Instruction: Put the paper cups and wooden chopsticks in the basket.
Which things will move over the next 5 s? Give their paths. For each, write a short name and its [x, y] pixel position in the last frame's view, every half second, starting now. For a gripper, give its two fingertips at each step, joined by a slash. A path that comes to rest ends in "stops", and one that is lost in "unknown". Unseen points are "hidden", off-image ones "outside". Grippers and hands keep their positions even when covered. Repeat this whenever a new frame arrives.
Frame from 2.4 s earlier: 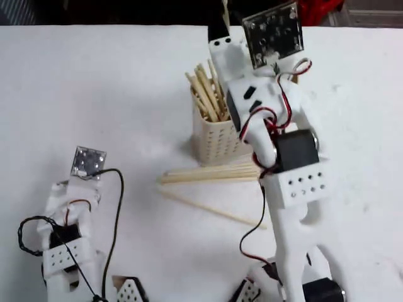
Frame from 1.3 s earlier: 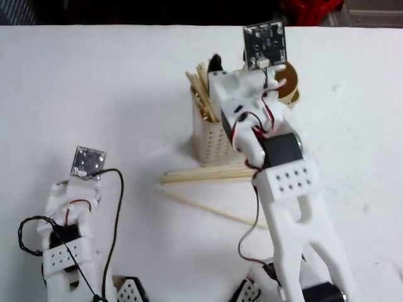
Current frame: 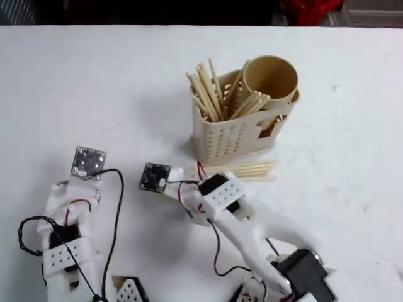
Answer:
wooden chopstick: [212, 209] [211, 204] [226, 157] [222, 70] [220, 55] [219, 84] [217, 101] stops
left gripper: [83, 200]/[89, 201] [83, 200]/[89, 201] [83, 200]/[89, 201] [83, 200]/[89, 201] [83, 200]/[89, 201] [83, 200]/[89, 201] [83, 200]/[89, 201] [89, 183]/[95, 186] [130, 176]/[140, 182] [135, 172]/[146, 177] [141, 167]/[151, 172]
right gripper: [192, 208]/[197, 193] [195, 201]/[197, 196] [202, 138]/[208, 133] [211, 44]/[219, 42] [215, 43]/[224, 42] [212, 71]/[231, 64] [236, 150]/[254, 137] [278, 194]/[292, 185] [275, 210]/[286, 201] stops

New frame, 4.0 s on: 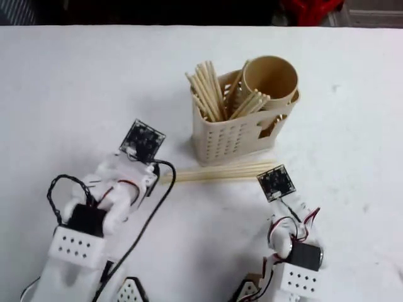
wooden chopstick: [212, 177] [212, 177] [212, 177] [212, 177] [212, 177] [211, 182] [211, 192] stops
wooden chopstick: [219, 181] [219, 181] [219, 181] [219, 181] [219, 181] [219, 185] [219, 193] stops
left gripper: [130, 176]/[140, 182] [135, 172]/[146, 177] [141, 167]/[151, 172] [148, 166]/[159, 170] [159, 169]/[168, 174] [164, 174]/[172, 181] [151, 184]/[160, 191] [104, 195]/[111, 198] [76, 202]/[82, 203] stops
right gripper: [275, 210]/[286, 201] [275, 210]/[287, 202] [275, 211]/[287, 202] [275, 211]/[287, 202] [275, 211]/[287, 202] [275, 211]/[287, 202] [274, 209]/[286, 200] [268, 203]/[280, 192] [253, 200]/[263, 188] [223, 201]/[227, 188] [193, 203]/[191, 188]

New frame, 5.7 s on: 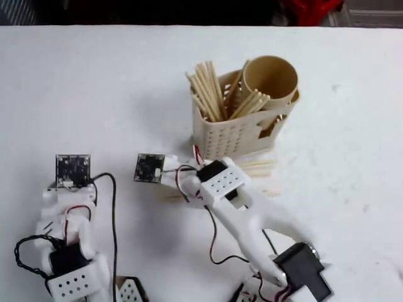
wooden chopstick: [222, 167] [222, 167] [222, 167] [224, 169] [230, 173] [234, 177] [235, 175] [236, 174] [236, 174] stops
wooden chopstick: [219, 171] [219, 171] [219, 171] [220, 173] [225, 180] [229, 185] [229, 182] [230, 179] [231, 178] stops
wooden chopstick: [215, 179] [215, 179] [215, 179] [216, 182] [219, 191] [220, 198] stops
wooden chopstick: [211, 193] [211, 193] [211, 193] [212, 195] [213, 199] [215, 203] stops
wooden chopstick: [221, 196] [221, 196] [221, 196] [221, 197] [222, 202] [223, 205] stops
right gripper: [192, 198]/[193, 185] [187, 191]/[191, 178] [183, 184]/[189, 170] [185, 183]/[192, 170] [197, 194]/[202, 179] [211, 200]/[215, 185] [225, 194]/[228, 177] [236, 189]/[235, 172] [235, 186]/[234, 173] [234, 184]/[233, 173] [232, 183]/[231, 176]

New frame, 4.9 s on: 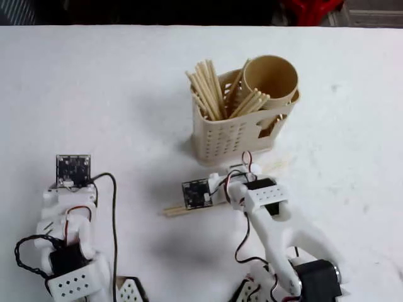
wooden chopstick: [237, 174] [237, 176] [227, 131] [210, 68] [202, 49] [208, 70] [213, 92] stops
wooden chopstick: [232, 178] [235, 178] [226, 133] [209, 70] [201, 52] [218, 73] [236, 94] stops
right gripper: [233, 181]/[232, 174] [230, 180]/[231, 174] [223, 136]/[227, 131] [206, 69]/[214, 65] [191, 29]/[200, 27] [197, 102]/[204, 91] [203, 176]/[208, 155] [194, 212]/[190, 194] [192, 212]/[189, 198] [190, 204]/[190, 196] [191, 196]/[192, 191]

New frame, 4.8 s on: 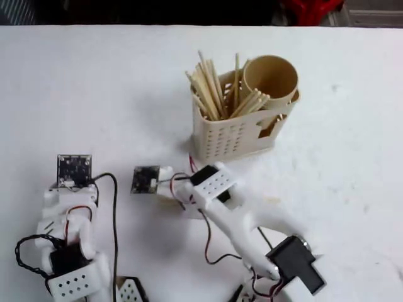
wooden chopstick: [219, 197] [218, 191] [215, 152] [215, 111] [214, 70] [221, 88] [223, 95] stops
right gripper: [190, 199]/[191, 193] [193, 192]/[194, 187] [201, 145]/[205, 139] [203, 96]/[209, 93] [205, 48]/[213, 46] [194, 93]/[213, 83] [185, 177]/[191, 162] [186, 199]/[188, 185] [189, 202]/[190, 190] [191, 204]/[193, 192] [193, 204]/[195, 193]

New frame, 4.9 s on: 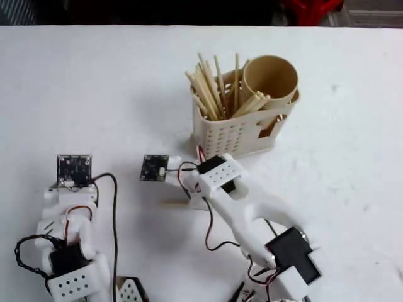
wooden chopstick: [219, 201] [220, 199] [222, 197] [221, 194] [223, 184] [220, 133] [216, 72] [214, 60] [214, 80] [213, 101] [213, 101]
wooden chopstick: [217, 206] [215, 204] [214, 202] [212, 201] stops
right gripper: [193, 204]/[195, 193] [194, 202]/[195, 193] [195, 200]/[196, 194] [196, 194]/[197, 188] [205, 181]/[207, 175] [206, 122]/[211, 117] [206, 51]/[214, 48] [202, 63]/[209, 58] [195, 131]/[201, 121] [188, 199]/[192, 183] [190, 196]/[192, 187]

